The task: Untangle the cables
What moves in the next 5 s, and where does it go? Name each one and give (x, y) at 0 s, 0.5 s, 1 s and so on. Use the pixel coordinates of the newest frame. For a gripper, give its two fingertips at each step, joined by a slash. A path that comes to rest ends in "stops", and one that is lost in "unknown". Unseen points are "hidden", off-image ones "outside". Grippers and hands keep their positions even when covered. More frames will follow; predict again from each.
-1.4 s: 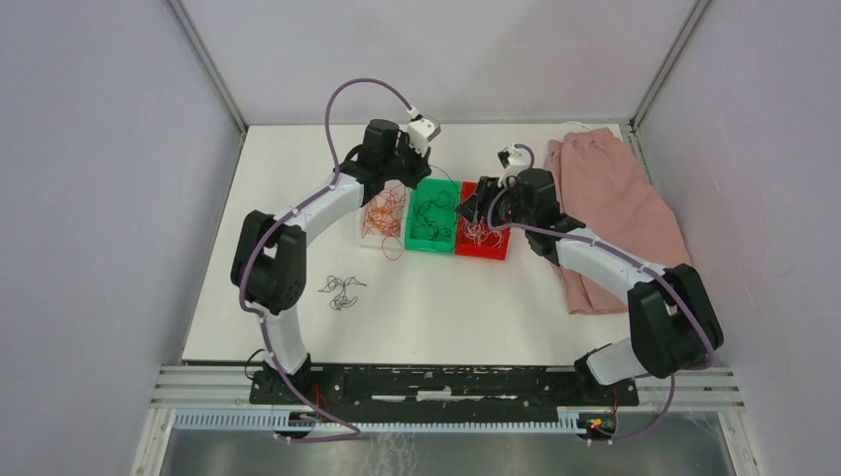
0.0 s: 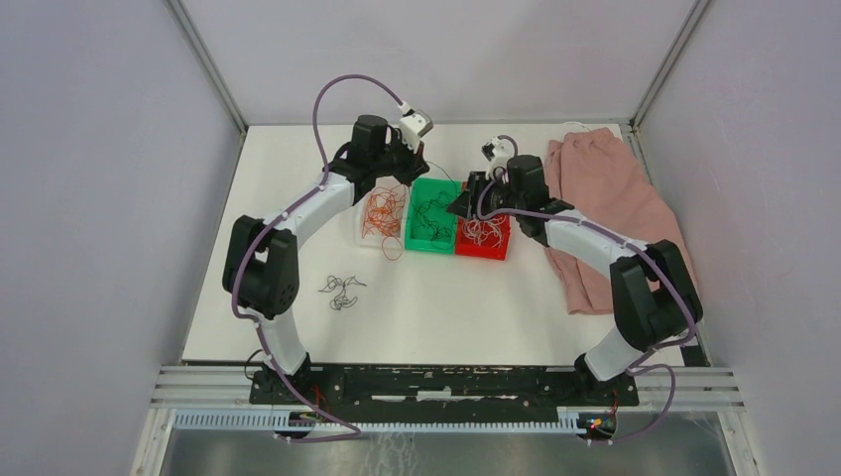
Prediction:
thin black cable: (435, 208) (434, 211) (433, 214) (435, 216) (440, 217) (442, 219) (443, 225) (442, 227) (440, 222) stops
robot's left gripper: (429, 168)/(429, 168) (430, 167)/(430, 167) (432, 179)/(432, 179) (426, 184)/(426, 184) (428, 184)/(428, 184) (439, 181)/(439, 181) (450, 193)/(450, 193) (440, 200)/(442, 202) (428, 185)/(444, 204) (404, 162)/(422, 182) (334, 174)/(358, 189)
robot's right gripper: (448, 209)/(457, 207) (439, 213)/(439, 213) (431, 207)/(431, 207) (424, 214)/(427, 213) (424, 208)/(444, 202) (458, 209)/(477, 207) (474, 208)/(488, 208) (480, 207)/(492, 208) (480, 213)/(491, 214) (453, 229)/(465, 229) (443, 216)/(450, 215)

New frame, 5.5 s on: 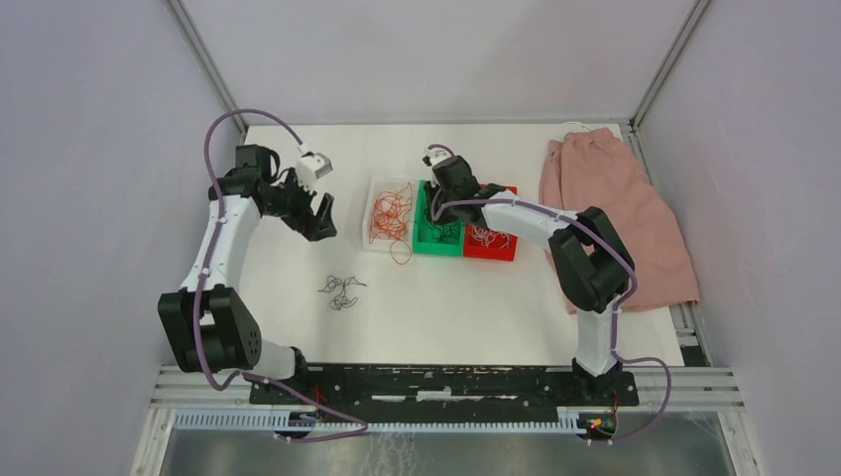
tangled black cable: (342, 291) (342, 291) (342, 291) (341, 290) (338, 290) (336, 274) (327, 271) (323, 272) (321, 270) (323, 265) (315, 259)
robot's left gripper: (315, 214)/(336, 232) (316, 254)/(330, 272) (287, 232)/(311, 248) (289, 226)/(314, 243) (297, 226)/(319, 249) (316, 244)/(328, 272) (324, 243)/(333, 266) (336, 249)/(336, 249) (340, 237)/(340, 237) (344, 230)/(344, 230) (340, 214)/(340, 214)
robot's right gripper: (430, 216)/(433, 215) (377, 241)/(391, 225) (361, 293)/(366, 274) (361, 279)/(364, 270) (358, 275)/(358, 275) (348, 247)/(348, 247) (342, 238)/(342, 238) (342, 239)/(342, 239) (359, 242)/(365, 227) (339, 245)/(337, 231) (323, 258)/(320, 248)

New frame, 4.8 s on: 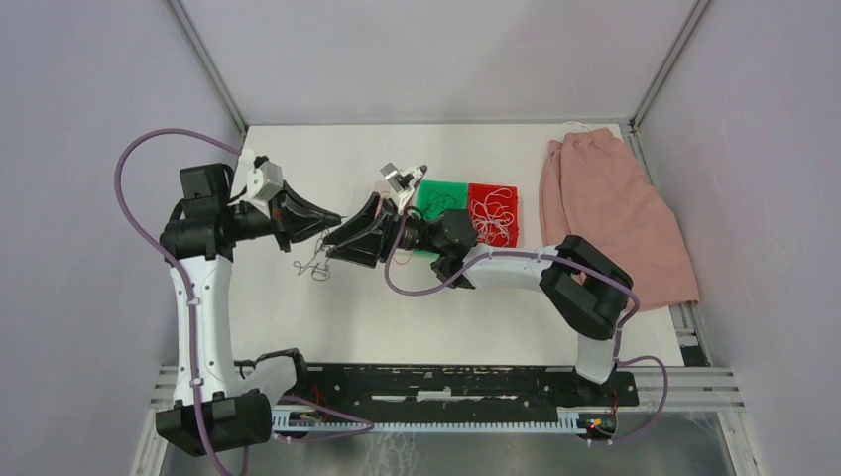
tangled black cable: (314, 262) (318, 252) (334, 223) (348, 221) (372, 225) (403, 225) (433, 225) (441, 223) stops
robot's left gripper: (341, 219)/(341, 219) (340, 200)/(340, 200) (347, 173)/(347, 173) (356, 169)/(356, 169) (369, 181)/(369, 181) (353, 177)/(371, 192) (331, 213)/(361, 227) (314, 206)/(347, 217) (305, 206)/(337, 215) (303, 256)/(333, 262) (300, 235)/(331, 239)
robot's right gripper: (327, 254)/(324, 242) (319, 263)/(318, 256) (343, 273)/(343, 270) (371, 261)/(376, 249) (355, 233)/(362, 216) (371, 214)/(371, 214) (438, 220)/(438, 220) (440, 209)/(449, 207) (437, 206)/(460, 201) (536, 215)/(575, 223) (590, 229)/(625, 246)

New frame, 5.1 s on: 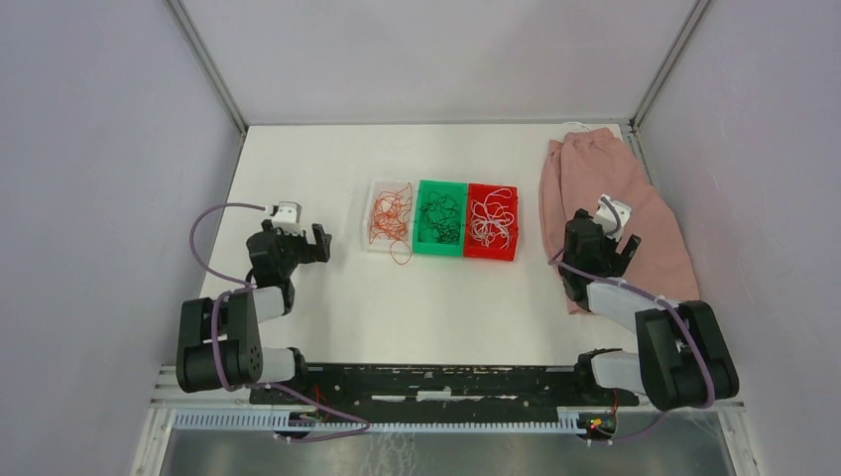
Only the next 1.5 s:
robot's right gripper: (592, 231)/(627, 249) (573, 223)/(609, 234) (559, 223)/(596, 228) (558, 222)/(594, 227)

